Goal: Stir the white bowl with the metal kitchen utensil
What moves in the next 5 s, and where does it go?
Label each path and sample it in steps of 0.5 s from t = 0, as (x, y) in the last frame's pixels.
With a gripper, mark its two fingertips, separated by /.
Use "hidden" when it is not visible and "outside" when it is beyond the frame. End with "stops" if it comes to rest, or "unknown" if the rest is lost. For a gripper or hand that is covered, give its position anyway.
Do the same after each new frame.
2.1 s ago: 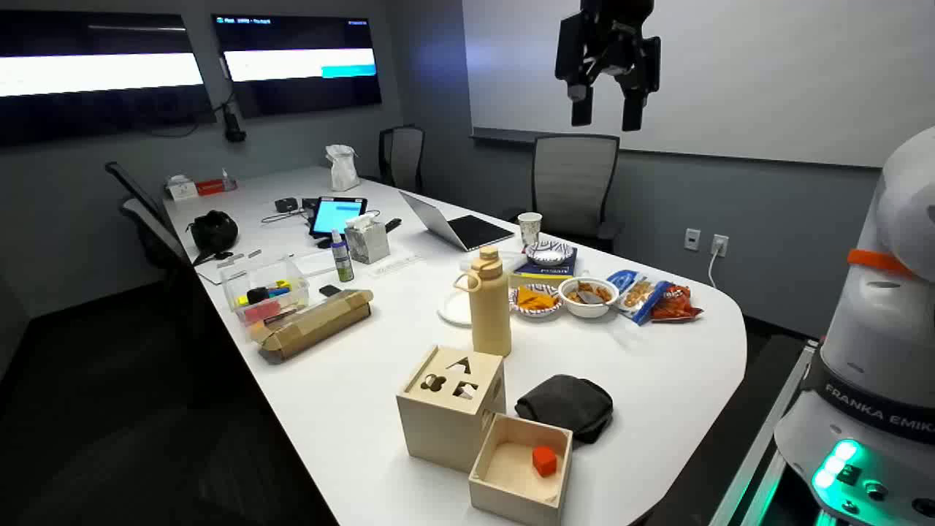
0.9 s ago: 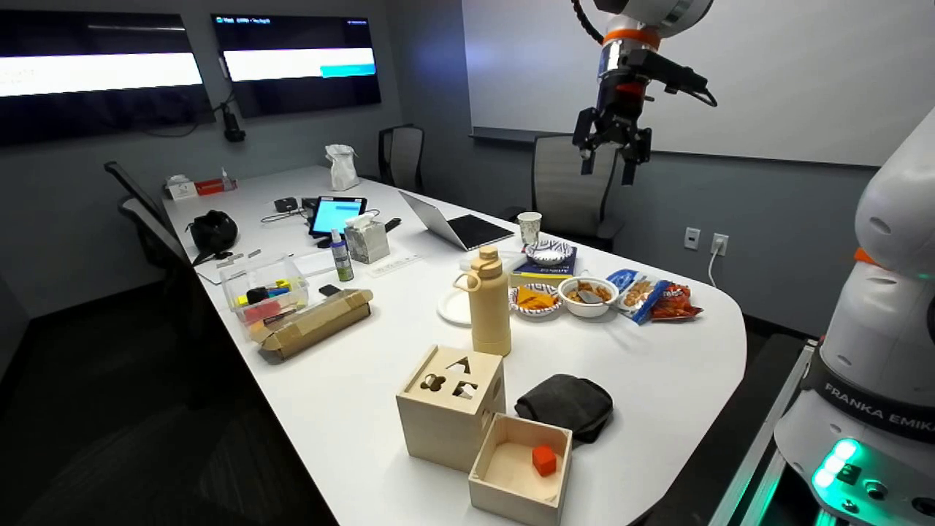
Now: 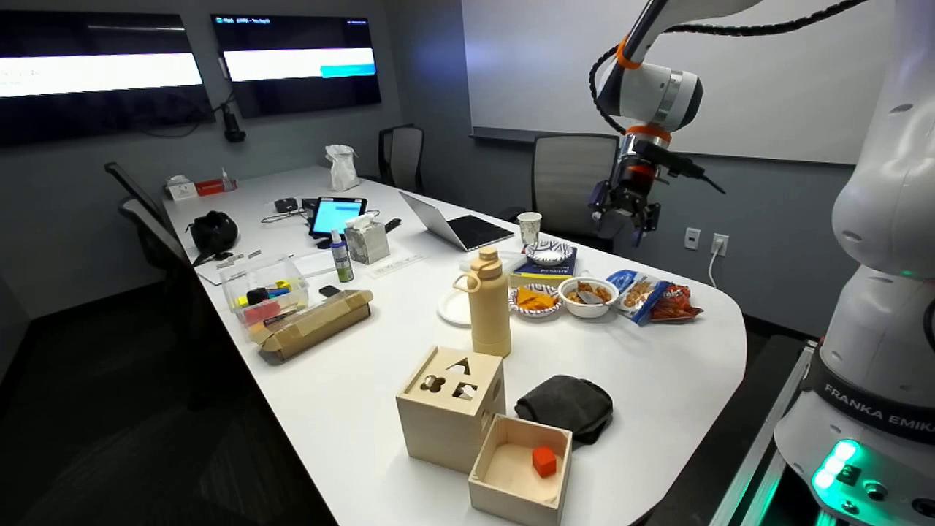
metal kitchen utensil: (600, 301) (600, 301) (600, 301) (600, 301) (600, 301) (600, 301) (601, 301) (605, 299) (606, 296) (613, 280) (610, 272)
gripper: (634, 247)/(599, 234) (637, 255)/(602, 242) (643, 281)/(609, 264) (642, 306)/(610, 287) (634, 319)/(603, 299) (630, 324)/(601, 305) (619, 321)/(609, 313) (614, 314)/(613, 314) (617, 309)/(616, 308) (639, 283)/(638, 282) (626, 275)/(624, 275)

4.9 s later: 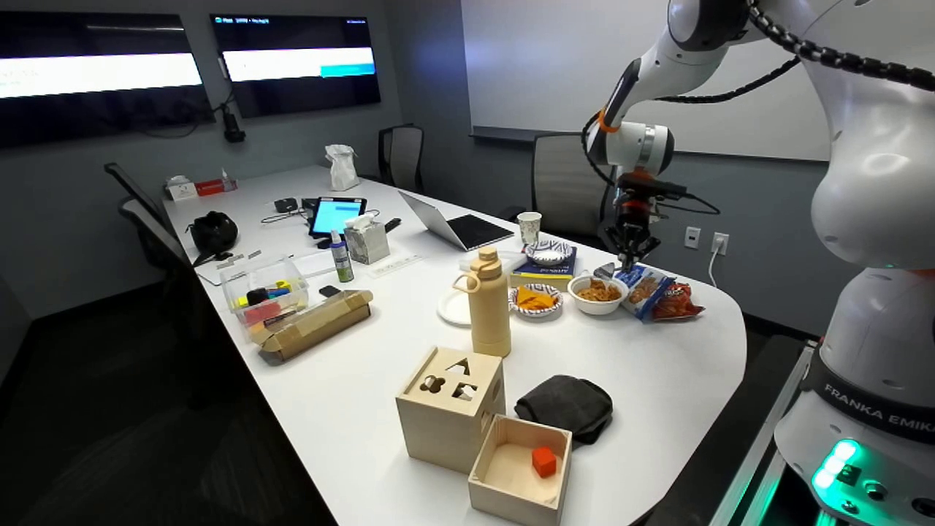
blue snack bag: (644, 291) (644, 291) (646, 291) (650, 291) (653, 291) (656, 291) (658, 292) (662, 294) stops
red chip bag: (672, 302) (672, 302) (673, 302) (678, 301) (682, 300) (685, 300) (686, 300) (693, 300) stops

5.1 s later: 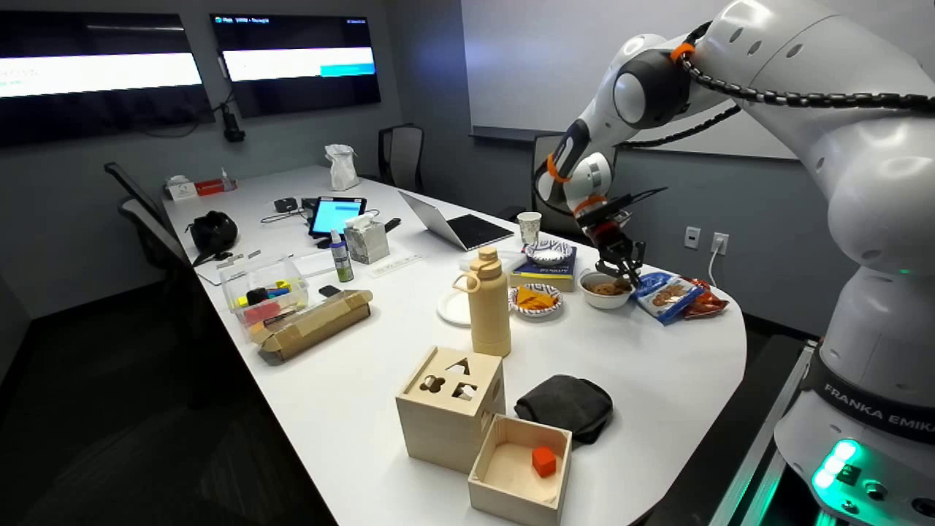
gripper: (642, 285)/(641, 285) (642, 285)/(641, 286) (637, 284)/(636, 284) (630, 281)/(628, 281) (636, 269)/(634, 269) (641, 259)/(639, 260) (641, 263)/(639, 263) (631, 271)/(629, 272) stops

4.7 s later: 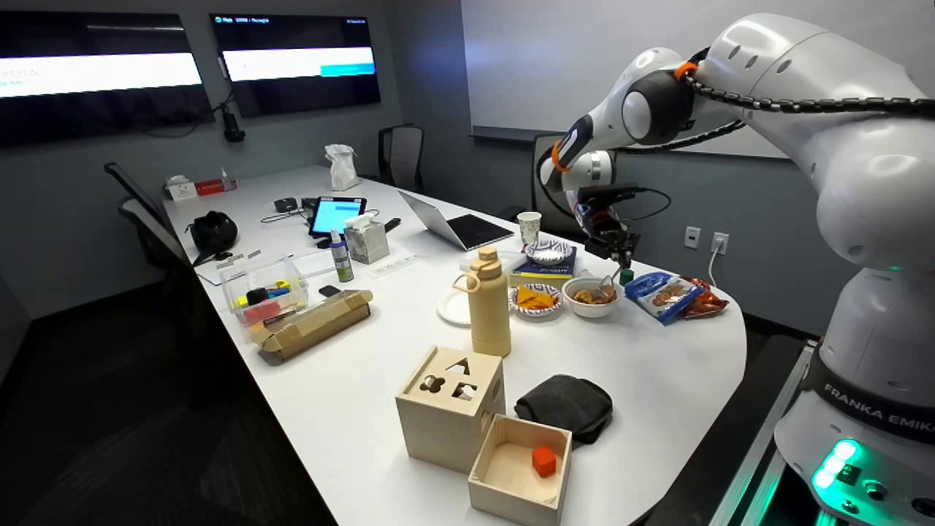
gripper: (630, 265)/(629, 266) (627, 275)/(625, 276) (618, 282)/(616, 283) (620, 279)/(618, 280) (617, 283)/(615, 283) (614, 281)/(612, 282) (619, 274)/(618, 274) (623, 288)/(621, 288) (628, 295)/(627, 295) (638, 295)/(617, 292) (641, 288)/(608, 284)

